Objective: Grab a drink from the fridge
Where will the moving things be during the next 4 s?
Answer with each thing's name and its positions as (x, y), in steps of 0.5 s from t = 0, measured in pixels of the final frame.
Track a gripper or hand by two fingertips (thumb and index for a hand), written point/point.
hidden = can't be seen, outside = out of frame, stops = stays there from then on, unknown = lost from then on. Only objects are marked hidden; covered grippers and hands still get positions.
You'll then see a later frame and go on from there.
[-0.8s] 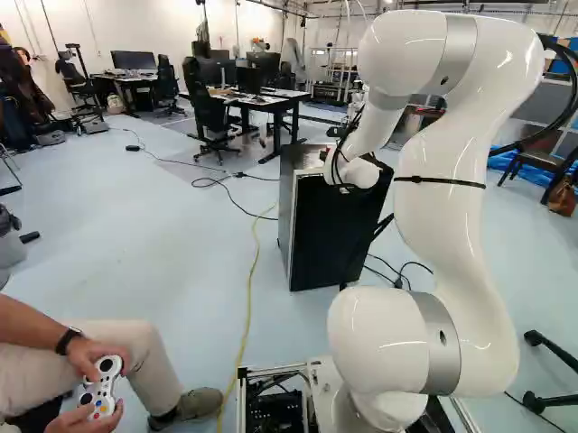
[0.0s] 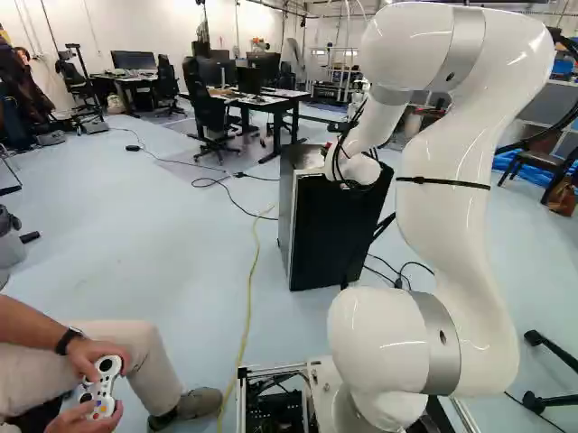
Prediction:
red drink can: (329, 152) (329, 149) (330, 146) (328, 147) (324, 152) (320, 160) (317, 172) (318, 182) (319, 190)
white game controller: (99, 388) (99, 387) (99, 387) (99, 392) (74, 418) (54, 430) stops
hand on the right: (97, 379)/(124, 373) (97, 379)/(124, 373) (97, 379)/(124, 374) (99, 380)/(123, 377) (79, 410)/(101, 410) (57, 425)/(80, 426) (56, 423)/(77, 424) stops
robot's right gripper: (324, 147)/(335, 148) (325, 141)/(336, 141) (325, 141)/(336, 141) (323, 142)/(334, 142) (319, 145)/(331, 145) (314, 153)/(327, 153) (311, 167)/(324, 167) (310, 180)/(324, 180) (309, 188)/(324, 188)

